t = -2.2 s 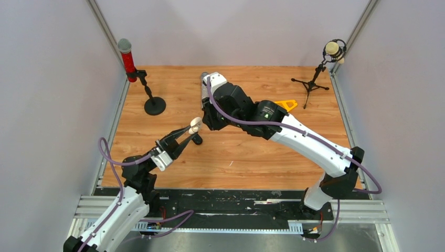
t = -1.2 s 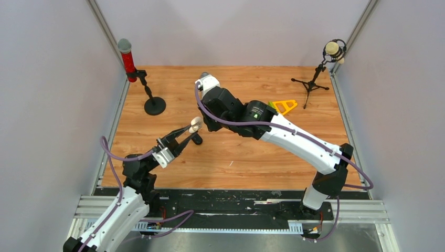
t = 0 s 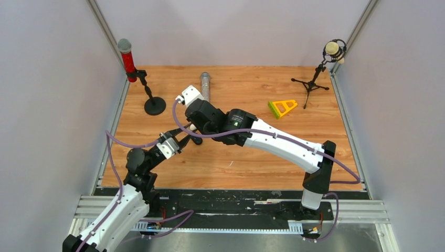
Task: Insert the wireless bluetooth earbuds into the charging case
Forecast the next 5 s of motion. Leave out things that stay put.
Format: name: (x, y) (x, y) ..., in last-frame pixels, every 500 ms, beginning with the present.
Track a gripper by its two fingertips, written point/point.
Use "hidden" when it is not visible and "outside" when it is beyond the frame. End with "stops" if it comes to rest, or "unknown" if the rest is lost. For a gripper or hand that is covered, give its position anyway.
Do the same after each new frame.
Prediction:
white earbud charging case: (193, 127) (192, 126) (191, 125) (190, 124) (189, 122) (189, 122) (187, 120) (184, 115) (181, 114) stops
robot's left gripper: (194, 124)/(197, 128) (192, 123)/(196, 127) (191, 123)/(195, 127) (190, 122)/(194, 127) (189, 122)/(193, 127) (188, 122)/(193, 126) (187, 121)/(191, 125) (182, 117)/(187, 121) (179, 116)/(184, 120) stops
robot's right gripper: (202, 123)/(205, 120) (200, 122)/(204, 119) (198, 122)/(201, 119) (196, 122)/(200, 118) (194, 121)/(199, 115) (194, 121)/(201, 114) (192, 120)/(196, 116) (183, 132)/(188, 124) (191, 136)/(197, 127) (205, 112)/(209, 109) (192, 115)/(192, 114)

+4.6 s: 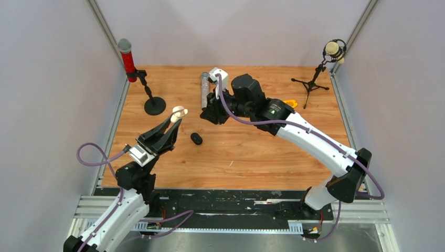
white earbud charging case: (179, 113) (180, 115) (179, 115) (178, 115) (179, 116) (181, 117) (183, 119) (199, 128) (222, 141) (227, 141) (226, 139)
robot's left gripper: (175, 115)/(180, 119) (177, 116)/(181, 120) (176, 116)/(180, 120) (176, 116)/(180, 120) (178, 117)/(182, 121) (179, 118)/(183, 122) (181, 119)/(186, 124) (195, 116)/(198, 120) (224, 138)/(226, 140) (223, 135)/(234, 137) (214, 114)/(226, 121)
robot's right gripper: (201, 116)/(203, 114) (191, 114)/(191, 113) (188, 114)/(188, 113) (185, 118)/(186, 117) (184, 113)/(184, 113) (190, 103)/(190, 102) (181, 112)/(181, 111) (221, 102)/(222, 102) (252, 113)/(252, 113) (250, 110)/(251, 110) (258, 106)/(261, 105)

